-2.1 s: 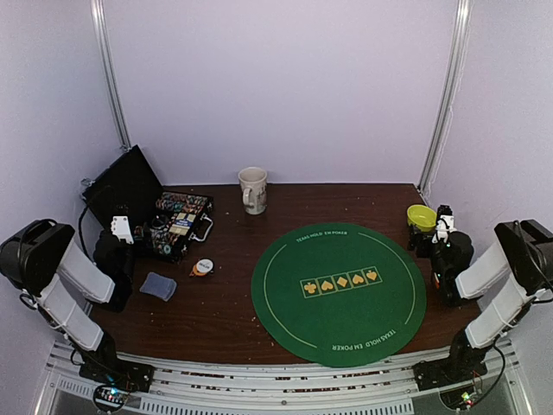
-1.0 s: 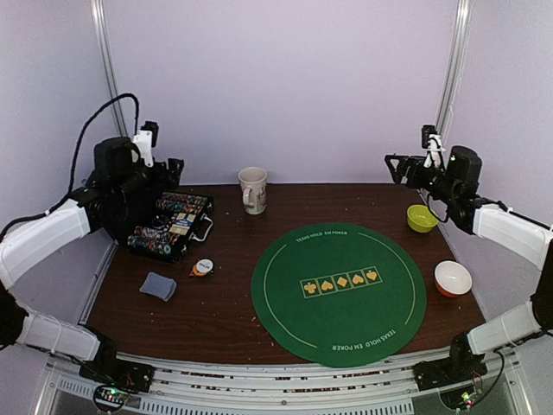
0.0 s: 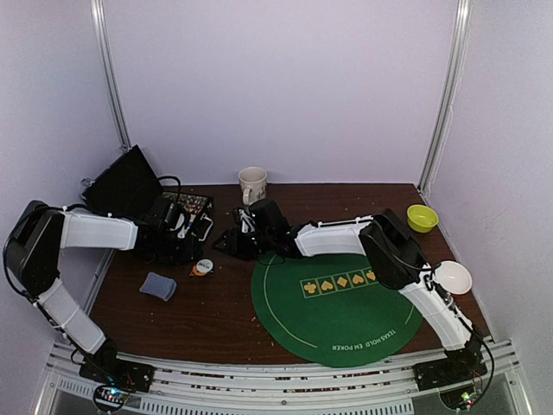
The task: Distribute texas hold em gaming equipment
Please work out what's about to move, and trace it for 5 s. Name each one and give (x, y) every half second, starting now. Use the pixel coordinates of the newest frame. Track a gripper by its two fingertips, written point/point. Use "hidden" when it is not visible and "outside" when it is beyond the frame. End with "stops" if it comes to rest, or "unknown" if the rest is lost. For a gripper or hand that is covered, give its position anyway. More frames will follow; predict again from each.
white dealer button: (205, 265) (205, 265) (205, 265) (205, 263) (206, 258) (239, 229) (315, 217) (346, 247) (329, 238) (321, 240) (321, 241)
robot's left gripper: (187, 255)/(202, 254) (190, 262)/(204, 261) (193, 262)/(205, 261) (193, 260)/(205, 259) (192, 246)/(207, 245) (188, 212)/(205, 213) (186, 225)/(205, 229) (187, 235)/(207, 240) (186, 243)/(206, 248) (180, 255)/(204, 260) (187, 265)/(208, 270)
robot's right gripper: (215, 246)/(225, 250) (212, 256)/(219, 261) (210, 260)/(213, 263) (211, 260)/(212, 261) (213, 254)/(213, 254) (229, 216)/(229, 216) (335, 212)/(336, 212) (350, 239)/(350, 239) (330, 229)/(331, 229) (324, 234)/(332, 239) (321, 227)/(334, 229)

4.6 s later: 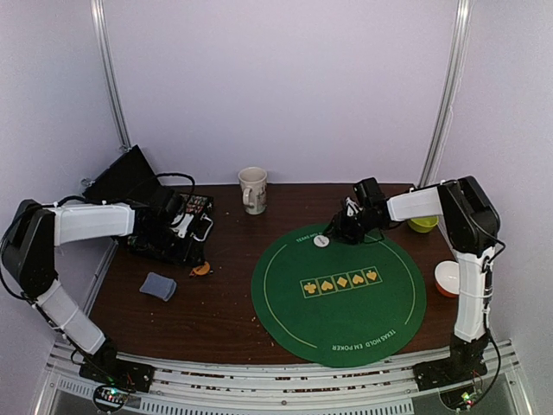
orange big blind button: (201, 268) (201, 268) (201, 268) (201, 268) (200, 269) (199, 269) (200, 268) (203, 267) (202, 266) (202, 254) (210, 229)
red and black triangular marker: (200, 270) (200, 270) (200, 270) (200, 270) (200, 270) (200, 270) (200, 270) (198, 270) (189, 270) stops
robot's left gripper: (180, 257)/(204, 262) (187, 266)/(208, 270) (196, 263)/(211, 266) (193, 265)/(208, 268) (191, 268)/(205, 268) (193, 269)/(205, 268) (195, 268)/(203, 268) (200, 263)/(201, 263) (201, 263)/(202, 263) (199, 251)/(199, 251) (207, 221)/(207, 221)
robot's right gripper: (324, 233)/(334, 238) (319, 227)/(332, 229) (240, 233)/(249, 236) (217, 253)/(222, 257) (211, 254)/(216, 259) (208, 261)/(213, 264) (209, 262)/(212, 265) (210, 262)/(214, 265) (214, 262)/(218, 265) (217, 258)/(223, 261) (221, 214)/(228, 213)

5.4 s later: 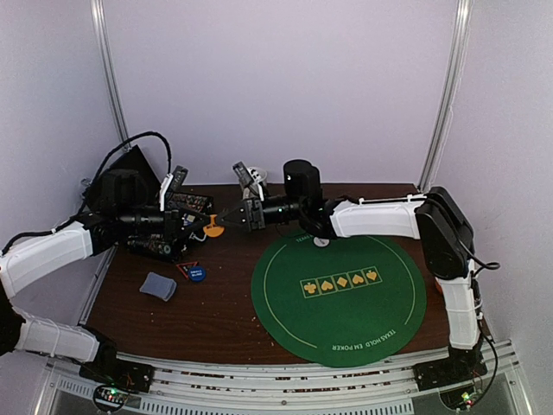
orange big blind button: (213, 226) (248, 226) (278, 225) (286, 237) (289, 244) (289, 244) (290, 243) (291, 241) (311, 216) (366, 190) (365, 209)
blue small blind button: (197, 273) (197, 273) (197, 273) (197, 273) (197, 273) (197, 273) (198, 272) (200, 270) (230, 259) (315, 302) (329, 323)
robot's left gripper: (208, 220)/(209, 220) (196, 218)/(208, 225) (188, 231)/(195, 263) (205, 249)/(201, 277) (203, 259)/(199, 285) (201, 262)/(198, 285) (199, 268)/(197, 284) (201, 268)/(199, 281) (231, 249)/(229, 265) (325, 293)/(319, 310) (343, 290)/(335, 323)
robot's right gripper: (217, 220)/(219, 218) (231, 229)/(231, 229) (283, 216)/(283, 216) (291, 239)/(291, 239) (293, 237)/(293, 237) (293, 239)/(294, 239) (294, 238)/(294, 238) (295, 237)/(295, 237) (317, 207)/(317, 207) (370, 187)/(371, 187) (372, 203)/(373, 204)

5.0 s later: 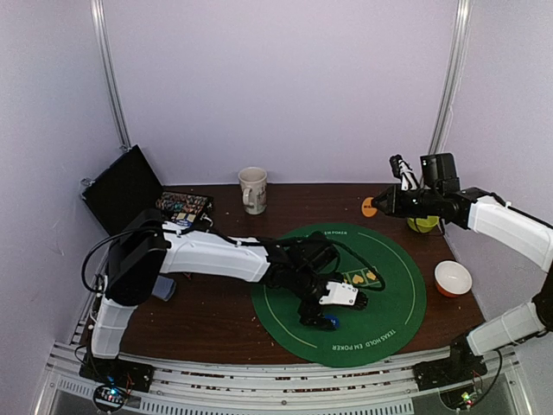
orange big blind button: (370, 207) (315, 234) (298, 247) (265, 229) (244, 219) (243, 222) (242, 223) (241, 222) (240, 222) stops
blue small blind button: (329, 322) (329, 323) (329, 323) (329, 323) (329, 323) hidden hidden hidden hidden hidden (411, 293)
robot's left gripper: (343, 297)/(334, 329) (292, 213)/(299, 237) (292, 245)/(292, 246) (266, 227)/(266, 228) (241, 218)/(241, 219) (239, 222)/(240, 223) (239, 223)/(240, 223) (239, 223)/(239, 223) (237, 220)/(237, 221) stops
robot's right gripper: (373, 202)/(373, 202) (323, 224)/(324, 224) (299, 242)/(299, 242) (305, 254)/(332, 242) (307, 324)/(333, 310) (318, 329)/(336, 319) (321, 326)/(337, 317) (324, 323)/(339, 315) (380, 295)/(395, 292) (402, 286)/(417, 285) (404, 294)/(419, 293)

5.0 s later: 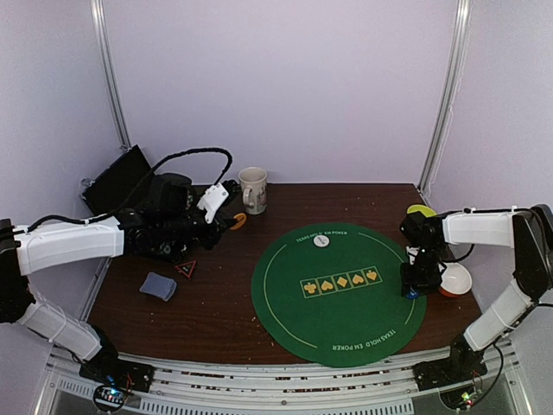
orange big blind button: (237, 221) (237, 221) (237, 221) (236, 221) (244, 222) (250, 223) (253, 226) (256, 230) (294, 295) (306, 330) (308, 334)
blue small blind button: (411, 292) (409, 298) (411, 307) (408, 310) stops
robot's left gripper: (234, 221)/(234, 221) (234, 221)/(234, 222) (233, 221)/(234, 222) (233, 221)/(234, 222) (237, 221)/(238, 222) (242, 220)/(242, 221) (246, 225)/(246, 226) (245, 222)/(245, 230) (230, 201)/(245, 229) (222, 207)/(241, 232) (222, 209)/(241, 234)
robot's right gripper: (404, 293)/(419, 293) (403, 297)/(419, 296) (403, 310)/(419, 309) (399, 313)/(415, 311) (356, 269)/(389, 264) (262, 227)/(269, 217) (259, 228)/(261, 223) (261, 229)/(262, 228) (303, 300)/(303, 299) (312, 330)/(313, 330) (315, 321)/(322, 319)

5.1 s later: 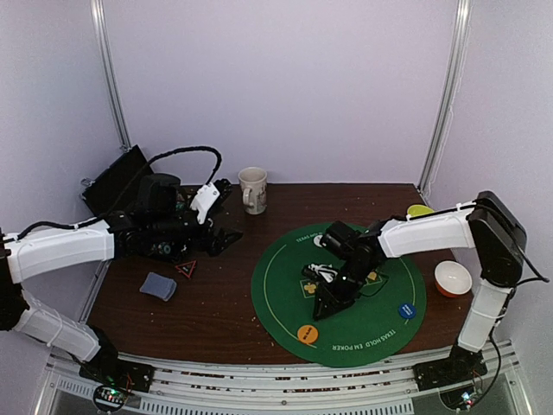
robot's left gripper: (222, 210)/(241, 235) (189, 188)/(213, 203) (165, 214)/(185, 223) (167, 223)/(180, 230) (166, 234)/(176, 240) (169, 234)/(176, 238) (170, 235)/(179, 240) (165, 232)/(175, 239) (166, 231)/(177, 238) (164, 231)/(175, 238) (170, 233)/(179, 239)
robot's right gripper: (315, 319)/(322, 316) (339, 232)/(358, 227) (345, 226)/(364, 218) (344, 234)/(362, 227) (342, 238)/(359, 231) (342, 240)/(359, 233) (341, 241)/(358, 235) (341, 243)/(358, 237) (340, 243)/(356, 237) stops

